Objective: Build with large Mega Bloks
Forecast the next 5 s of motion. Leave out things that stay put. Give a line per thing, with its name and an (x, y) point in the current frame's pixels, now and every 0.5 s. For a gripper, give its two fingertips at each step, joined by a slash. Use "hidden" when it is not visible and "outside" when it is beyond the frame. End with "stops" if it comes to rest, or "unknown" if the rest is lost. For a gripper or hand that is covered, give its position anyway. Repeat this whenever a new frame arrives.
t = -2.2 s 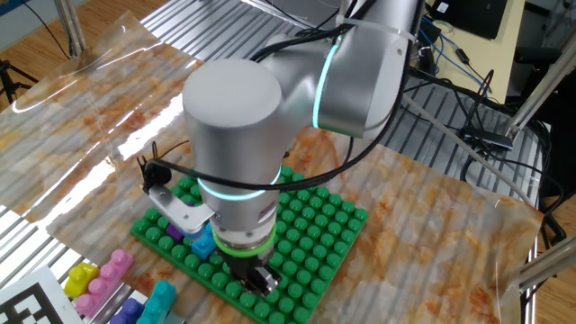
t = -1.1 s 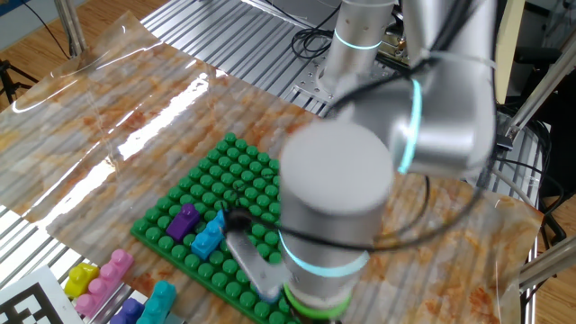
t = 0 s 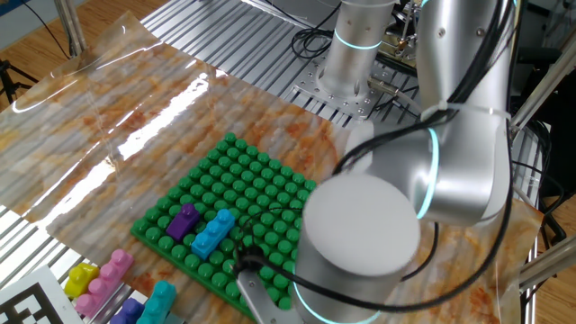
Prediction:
blue square block: hidden hidden hidden hidden hidden hidden (285, 321) (271, 312) (252, 296) (244, 283) (244, 280)
gripper: outside outside outside outside outside outside outside/(290, 311) (296, 320)/(269, 298) (276, 301)/(249, 283) (262, 287)/(236, 270) (260, 282)/(234, 265)

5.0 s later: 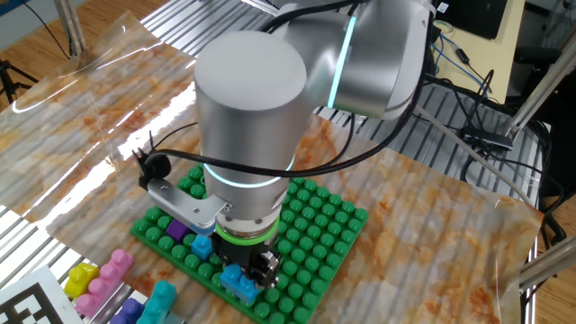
blue square block: (244, 280) (245, 280) (246, 279) (245, 276) (245, 265) (243, 263) (245, 262) (246, 262) (248, 263) (252, 266) (256, 270)
green studded baseplate: (254, 228) (254, 228) (254, 228) (254, 228) (254, 228) (254, 228) (256, 228) (258, 229) (261, 230) (268, 233) (274, 236)
purple two-stud block: (184, 221) (184, 221) (184, 221) (184, 221) (184, 221) (184, 221) (186, 223) (188, 224) (190, 225) (197, 224) (203, 223)
long blue block: (213, 233) (213, 233) (213, 233) (213, 233) (213, 233) (213, 233) (215, 234) (217, 235) (220, 236) (226, 237) (232, 238)
gripper: (260, 282)/(234, 265) (262, 281)/(237, 264) (262, 283)/(237, 265) (262, 282)/(237, 263) (260, 271)/(235, 254) (256, 266)/(232, 250) (258, 264)/(235, 247) (257, 263)/(234, 247) (263, 266)/(240, 249) (269, 272)/(247, 254) (272, 275)/(252, 255)

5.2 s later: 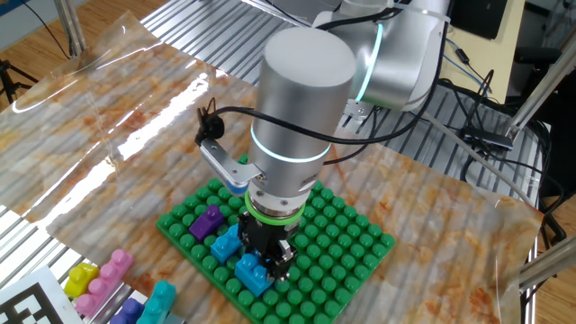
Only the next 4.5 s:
gripper: (272, 276)/(253, 255) (275, 277)/(251, 250) (279, 273)/(250, 245) (277, 268)/(257, 251) (266, 266)/(266, 266) (263, 266)/(263, 266) (262, 266)/(262, 266) (262, 266)/(262, 266) (261, 251)/(261, 251) (253, 238)/(253, 238)

